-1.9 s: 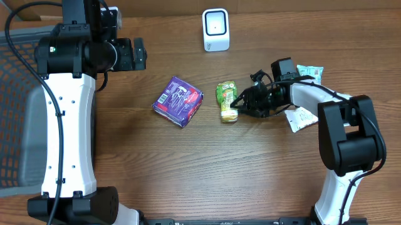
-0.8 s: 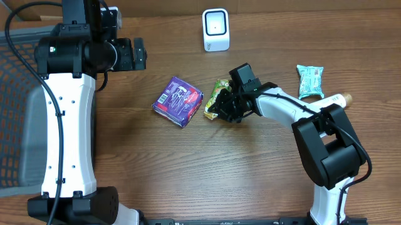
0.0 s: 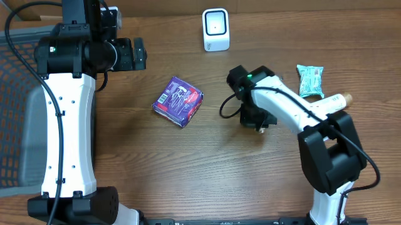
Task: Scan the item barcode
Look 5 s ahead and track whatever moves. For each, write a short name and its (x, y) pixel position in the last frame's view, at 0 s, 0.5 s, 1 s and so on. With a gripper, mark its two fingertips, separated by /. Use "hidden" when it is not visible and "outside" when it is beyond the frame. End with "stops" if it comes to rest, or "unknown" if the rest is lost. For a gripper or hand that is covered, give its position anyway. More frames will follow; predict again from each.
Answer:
green snack pouch: (259, 113) (251, 112) (241, 115) (236, 116) (239, 115) (227, 81) hidden hidden (233, 9) (228, 10) (227, 12)
robot's right gripper: (262, 126)/(263, 126) (238, 131)/(256, 125) (221, 123)/(248, 118) (227, 126)/(253, 124) (236, 125)/(240, 125) (222, 97)/(224, 97) (230, 47)/(232, 47) (238, 1)/(241, 0) (244, 14)/(245, 12) (237, 17)/(238, 14) (234, 23)/(235, 20)

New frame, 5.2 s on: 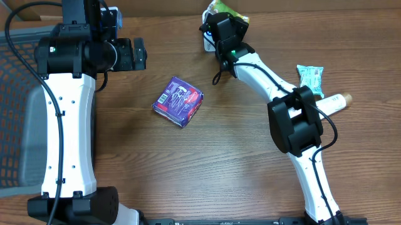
green snack pouch: (228, 13) hidden hidden hidden (288, 85) (290, 86) stops
purple square package: (178, 102) (178, 102) (178, 102) (178, 102) (178, 102) (178, 102) (178, 102) (182, 105) (191, 109) (195, 112) (193, 115)
robot's right gripper: (239, 21)/(240, 19) (244, 21)/(245, 19) (231, 44)/(232, 42) (271, 63)/(274, 64) (287, 90)/(290, 91) (257, 82)/(275, 88) (164, 106)/(177, 104) (181, 115)/(187, 114) (199, 108)/(219, 102) (204, 93)/(217, 79) (210, 111)/(213, 108)

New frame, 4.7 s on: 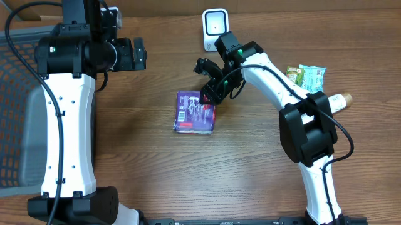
purple square package: (195, 112) (192, 117) (190, 120) (189, 122) (198, 122) (211, 93) (225, 57) hidden hidden hidden (226, 4)
robot's right gripper: (201, 102)/(210, 93) (216, 121)/(222, 119) (211, 102)/(229, 89) (190, 119)/(201, 104) (201, 119)/(204, 116) (216, 93)/(218, 92) (241, 44)/(243, 43) (250, 3)/(253, 3) outside outside (228, 1)/outside

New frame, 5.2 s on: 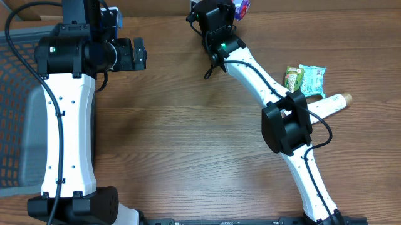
purple square package: (226, 4) (221, 27) (262, 56) (304, 84) (321, 97) (323, 100) stops
robot's right gripper: (228, 1)/outside (218, 29)/(219, 28) (288, 54)/(290, 54) (342, 79)/(342, 80) (324, 77)/(350, 99) (349, 104)/(384, 128) (364, 136)/outside (322, 109)/(358, 112) (301, 123)/(333, 123) (292, 127)/(323, 125) (292, 128)/(323, 125)

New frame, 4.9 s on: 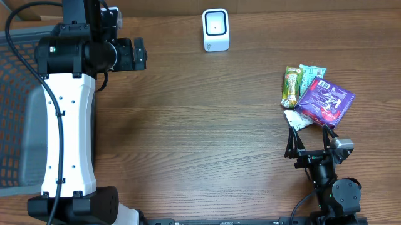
robot's left gripper: (108, 58)/(144, 55) (101, 54)/(138, 52) (112, 87)/(150, 93) (120, 116)/(155, 122) (117, 128)/(152, 131) stops

